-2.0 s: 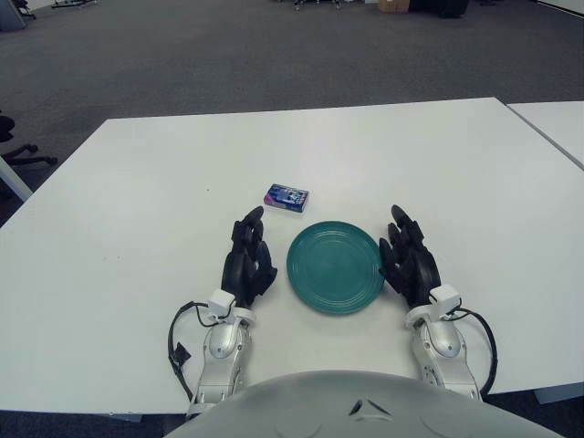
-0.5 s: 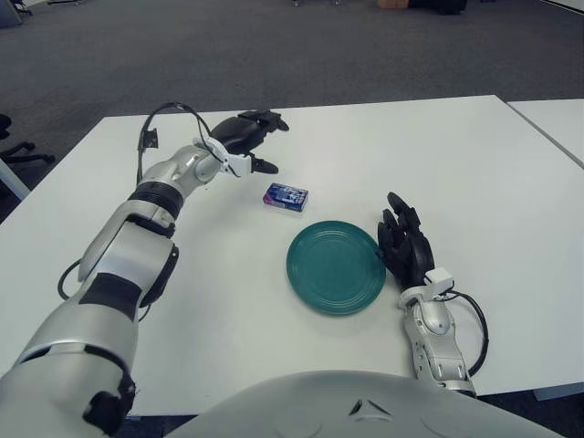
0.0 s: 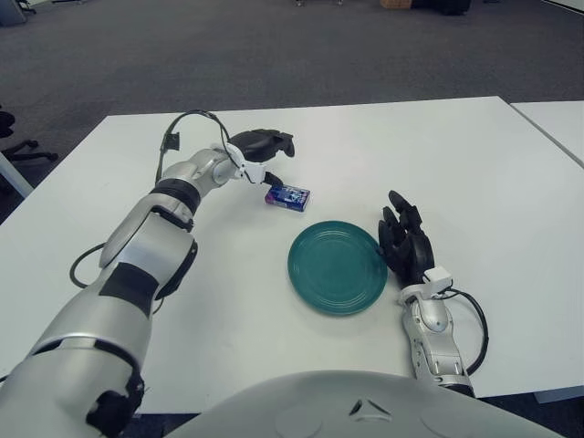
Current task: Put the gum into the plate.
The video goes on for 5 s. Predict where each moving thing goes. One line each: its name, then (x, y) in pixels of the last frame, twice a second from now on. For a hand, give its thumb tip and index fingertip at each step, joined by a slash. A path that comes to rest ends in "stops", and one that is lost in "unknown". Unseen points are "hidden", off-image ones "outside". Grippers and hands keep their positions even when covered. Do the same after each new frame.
blue and purple gum pack: (287, 198) (287, 198) (288, 198) (288, 197) (285, 195) (283, 193) (283, 193) (281, 192) (283, 186) (291, 171) (300, 164)
left robot hand: (281, 185)/(291, 155) (284, 202)/(292, 178) (283, 208)/(293, 185) (284, 211)/(294, 187) (286, 211)/(293, 186) (288, 212)/(292, 184) (287, 209)/(291, 184) (283, 207)/(287, 183) (283, 201)/(289, 175) (291, 186)/(296, 159) (300, 178)/(306, 152)
right robot hand: (381, 221)/(391, 192) (382, 221)/(391, 192) (385, 220)/(395, 190) (389, 217)/(399, 190) (394, 214)/(403, 192) (400, 210)/(407, 193) (402, 210)/(409, 194) (400, 210)/(407, 194) stops

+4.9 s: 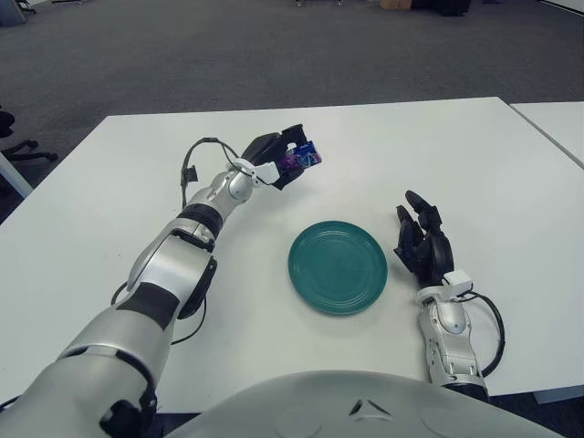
blue and purple gum pack: (297, 159) (311, 185) (320, 212) (319, 233) (320, 248) (323, 255) stops
left robot hand: (297, 173)/(302, 146) (311, 197)/(321, 175) (317, 222)/(333, 205) (315, 241)/(335, 227) (314, 256)/(335, 243) (313, 270)/(359, 238) (314, 275)/(370, 223) (318, 263)/(372, 208) (318, 222)/(340, 154) (302, 184)/(305, 133) (273, 181)/(276, 165)

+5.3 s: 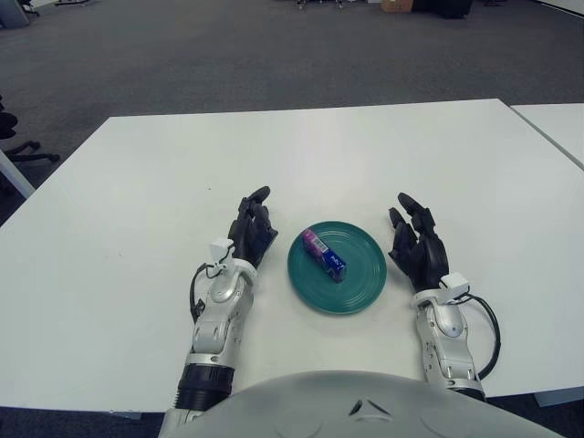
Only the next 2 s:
left robot hand: (266, 207)/(268, 188) (262, 214)/(264, 195) (264, 222)/(264, 197) (267, 225)/(266, 194) (271, 224)/(269, 191)

